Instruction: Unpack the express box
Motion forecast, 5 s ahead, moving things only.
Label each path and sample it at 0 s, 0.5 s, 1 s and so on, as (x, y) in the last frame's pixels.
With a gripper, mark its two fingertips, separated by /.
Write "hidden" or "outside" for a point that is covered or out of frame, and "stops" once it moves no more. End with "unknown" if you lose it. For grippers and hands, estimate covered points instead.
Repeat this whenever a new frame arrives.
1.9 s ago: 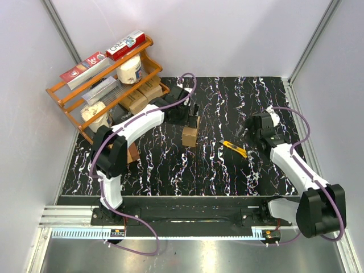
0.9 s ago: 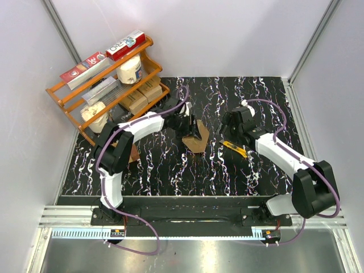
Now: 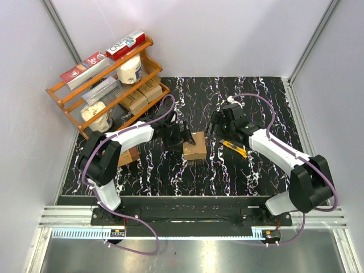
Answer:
robot's left gripper: (179, 150)/(195, 144) (169, 146)/(181, 141) (173, 146)/(183, 142) (174, 148)/(182, 144) (175, 147)/(184, 143) (177, 146)/(184, 143) (179, 146)/(183, 144) (176, 146)/(179, 145) (173, 149)/(178, 147) (178, 149)/(178, 149) (175, 148)/(175, 148)
robot's right gripper: (206, 132)/(221, 136) (197, 142)/(211, 142) (198, 144)/(210, 144) (199, 144)/(209, 144) (199, 143)/(207, 143) (200, 143)/(206, 143) (201, 143)/(205, 143) (201, 143)/(205, 143) (201, 142)/(205, 143) (201, 142)/(205, 143) (201, 138)/(213, 138)

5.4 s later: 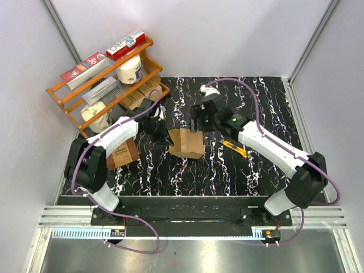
small brown cardboard express box: (187, 143) (185, 144) (183, 144) (182, 143) (183, 144) (186, 144) (187, 144) (185, 145) (183, 146) (181, 147) (180, 147)
robot's left gripper: (173, 145)/(173, 145) (171, 144)/(171, 144) (169, 145)/(169, 145) (170, 143)/(170, 143) (171, 142)/(171, 142) (171, 142)/(171, 142) (171, 140)/(171, 140) (171, 142)/(171, 142) (167, 142)/(167, 142) (160, 146)/(160, 146) (159, 146)/(159, 146)
robot's right gripper: (189, 127)/(204, 125) (179, 146)/(192, 142) (182, 146)/(190, 144) (189, 144)/(197, 143) (188, 141)/(201, 140) (184, 138)/(196, 136) (194, 143)/(202, 142) (192, 143)/(203, 141) (183, 151)/(192, 149) (182, 155)/(190, 153) (183, 153)/(188, 152)

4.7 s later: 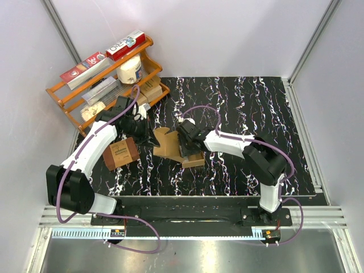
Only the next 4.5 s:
small brown cardboard express box: (180, 147) (180, 147) (180, 147) (180, 147) (179, 142) (180, 139) (185, 138) (189, 138) stops
small flat white packet: (185, 151) (186, 152) (187, 151) (189, 146) (205, 143) (212, 150) stops
robot's left gripper: (159, 146)/(159, 146) (158, 147)/(158, 147) (158, 146)/(158, 146) (159, 145)/(159, 145) (157, 136)/(157, 136) (155, 134)/(160, 131) (152, 129)/(165, 123) (146, 122)/(161, 118) (124, 129)/(143, 126) (117, 129)/(137, 125)
robot's right gripper: (182, 154)/(189, 153) (184, 153)/(188, 152) (185, 151)/(188, 150) (186, 141)/(189, 140) (210, 133)/(213, 133) (210, 146)/(214, 146) (204, 145)/(216, 146) (217, 125)/(234, 129) (252, 125)/(269, 133) (273, 125)/(289, 135)

